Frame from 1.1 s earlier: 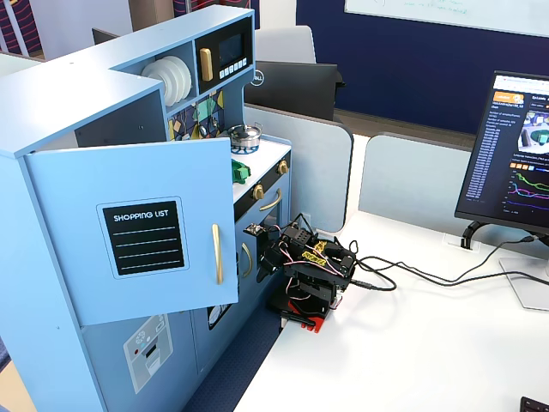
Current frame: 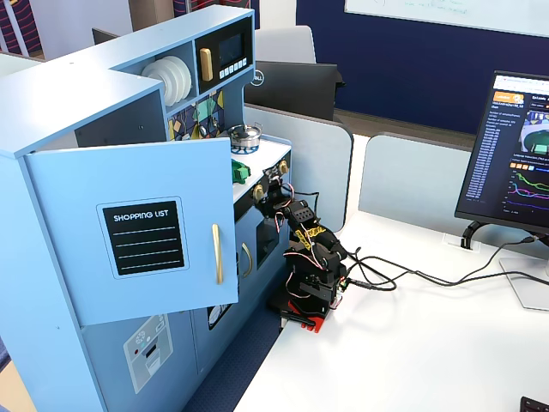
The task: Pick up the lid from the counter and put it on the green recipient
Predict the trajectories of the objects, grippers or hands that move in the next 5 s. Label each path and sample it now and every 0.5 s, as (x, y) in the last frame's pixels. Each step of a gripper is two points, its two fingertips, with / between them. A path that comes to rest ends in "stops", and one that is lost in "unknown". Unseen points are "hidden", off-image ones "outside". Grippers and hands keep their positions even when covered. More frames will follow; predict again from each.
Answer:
green toy pepper: (238, 171) (238, 171) (238, 171) (238, 171) (238, 171) (235, 169) (235, 154) hidden hidden hidden hidden
black robot gripper: (255, 207)/(257, 205) (240, 190)/(243, 189) (233, 182)/(241, 179) (225, 178)/(239, 169) (222, 176)/(235, 166) (221, 173)/(232, 164) (222, 159)/(233, 150) (217, 158)/(228, 149) (210, 160)/(220, 151) (203, 165)/(213, 157) (197, 172)/(208, 162)

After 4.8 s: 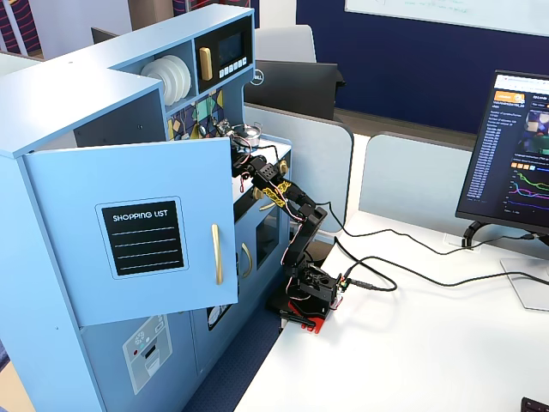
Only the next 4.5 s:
black robot gripper: (198, 171)/(208, 162) (196, 173)/(208, 162) (195, 175)/(209, 161) (196, 174)/(210, 160) (204, 169)/(217, 157) (223, 195)/(233, 184) (248, 244)/(253, 238) (258, 273)/(261, 270) (258, 282)/(260, 279) (257, 282)/(260, 279)

